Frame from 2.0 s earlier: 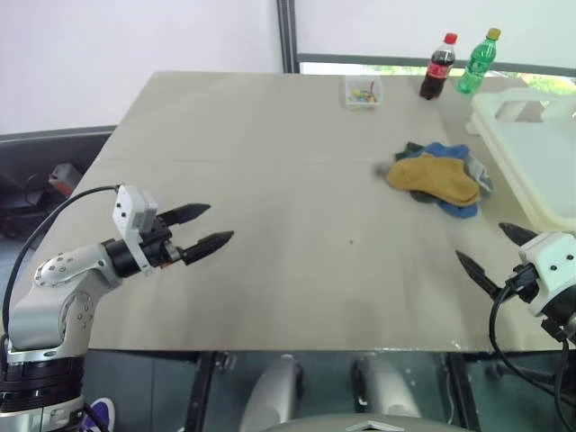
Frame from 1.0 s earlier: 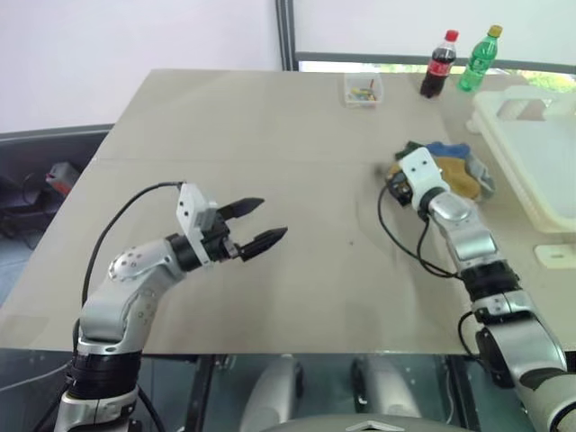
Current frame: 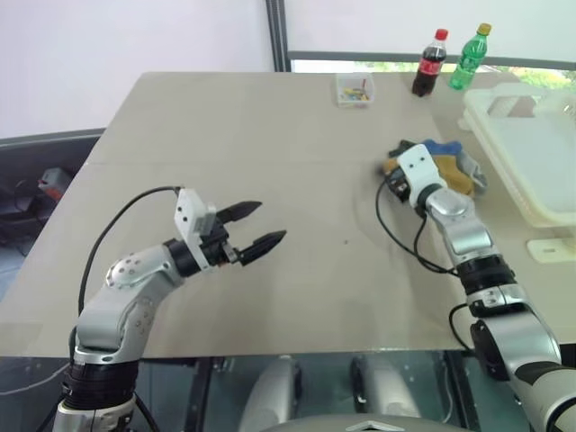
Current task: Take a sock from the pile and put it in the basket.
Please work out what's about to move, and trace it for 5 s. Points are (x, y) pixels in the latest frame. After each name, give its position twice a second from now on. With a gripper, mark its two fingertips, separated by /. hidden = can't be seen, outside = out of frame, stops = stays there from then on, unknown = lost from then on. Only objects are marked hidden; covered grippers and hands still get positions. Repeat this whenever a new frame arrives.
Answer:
mustard yellow sock: (430, 175) (429, 175) (419, 171) (348, 225) (329, 239) (326, 239) (318, 252) (323, 262) (328, 264) stops
mustard yellow sock: hidden hidden (429, 176) (429, 176) (429, 176) (429, 176) (429, 176) (429, 176) (430, 175) (429, 171) (408, 171)
left gripper: (263, 203)/(287, 231) (264, 203)/(288, 232) (264, 203)/(288, 232) (262, 203)/(287, 231) (260, 211)/(284, 236) (275, 226)/(290, 239) (279, 244)/(286, 249) (278, 240)/(289, 252) (281, 220)/(295, 241) (283, 207)/(300, 228) (282, 207)/(300, 227)
right gripper: (391, 175)/(410, 165) (392, 171)/(401, 166) (384, 167)/(390, 163) (318, 228)/(324, 222) (295, 237)/(311, 221) (325, 236)/(336, 227) (343, 250)/(350, 244) (355, 244)/(370, 231) (383, 203)/(404, 187) (406, 170)/(414, 163) (389, 169)/(394, 164)

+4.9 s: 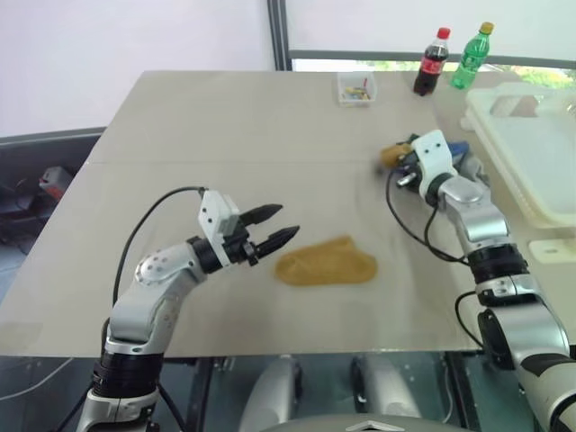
mustard yellow sock: (419, 166) (366, 193) (343, 206) (334, 214) (341, 214) (333, 208) (289, 184) (342, 206) (357, 215) (353, 211) (349, 209)
left gripper: (283, 206)/(300, 227) (282, 209)/(299, 229) (267, 214)/(285, 232) (259, 214)/(278, 226) (294, 208)/(309, 216) (300, 204)/(306, 206) (276, 169)/(282, 174) (345, 200)/(351, 208) (351, 193)/(361, 205) (333, 193)/(344, 205) (323, 197)/(330, 204)
right gripper: (397, 163)/(402, 158) (357, 193)/(363, 188) (327, 216)/(337, 199) (314, 229)/(328, 203) (357, 242)/(382, 206) (367, 236)/(395, 202) (363, 232)/(391, 198) (368, 234)/(399, 202) (363, 226)/(395, 198) (370, 222)/(391, 202) (378, 217)/(386, 210)

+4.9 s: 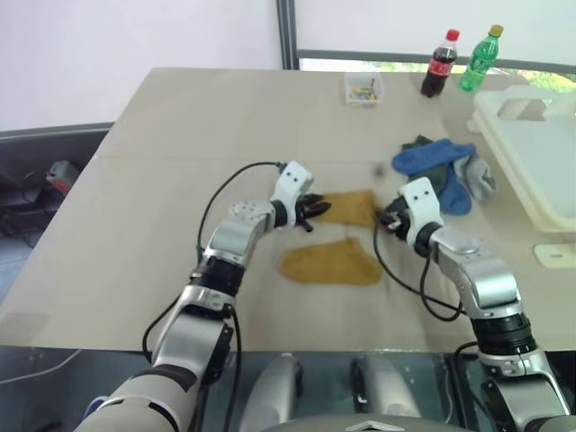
mustard yellow sock: (350, 209) (347, 208) (347, 208) (331, 227) (327, 247) (331, 259) (328, 260) (323, 257) (323, 257) (325, 255) (334, 254)
left gripper: (324, 197)/(331, 205) (318, 196)/(325, 202) (316, 201)/(321, 203) (293, 219)/(300, 222) (288, 240)/(295, 243) (290, 249)/(301, 257) (285, 243)/(303, 260) (269, 241)/(288, 260) (275, 246)/(292, 264) (296, 246)/(313, 264) (319, 246)/(332, 264)
right gripper: (377, 218)/(386, 210) (380, 214)/(384, 211) (380, 213)/(384, 210) (370, 224)/(376, 220) (369, 240)/(376, 237) (371, 261)/(380, 254) (373, 266)/(388, 252) (355, 260)/(366, 250) (342, 260)/(347, 256) stops

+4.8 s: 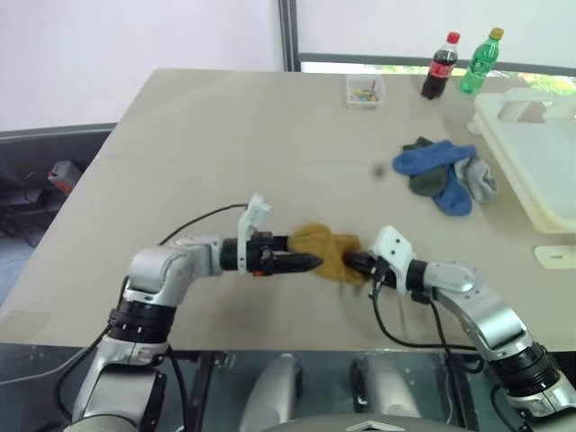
mustard yellow sock: (330, 257) (342, 257) (355, 258) (365, 252) (370, 248) (366, 253) (365, 259) (363, 251) (435, 208) (553, 145) (551, 162)
mustard yellow sock: (329, 253) (342, 255) (355, 257) (365, 251) (370, 247) (366, 253) (365, 259) (363, 251) (435, 208) (553, 145) (551, 162)
left gripper: (310, 244)/(324, 261) (333, 249)/(344, 268) (356, 255)/(364, 275) (362, 248)/(376, 267) (368, 242)/(381, 263) (351, 241)/(361, 271) (324, 228)/(336, 263) (317, 216)/(329, 253) (340, 189)/(357, 225) (374, 151)/(398, 187) (378, 153)/(401, 190)
right gripper: (342, 259)/(347, 256) (351, 261)/(355, 256) (359, 262)/(364, 257) (373, 258)/(379, 253) (383, 254)/(393, 240) (358, 231)/(388, 209) (353, 265)/(378, 239) (353, 253)/(377, 235) (427, 208)/(446, 195) (547, 144)/(560, 133) (538, 160)/(549, 149)

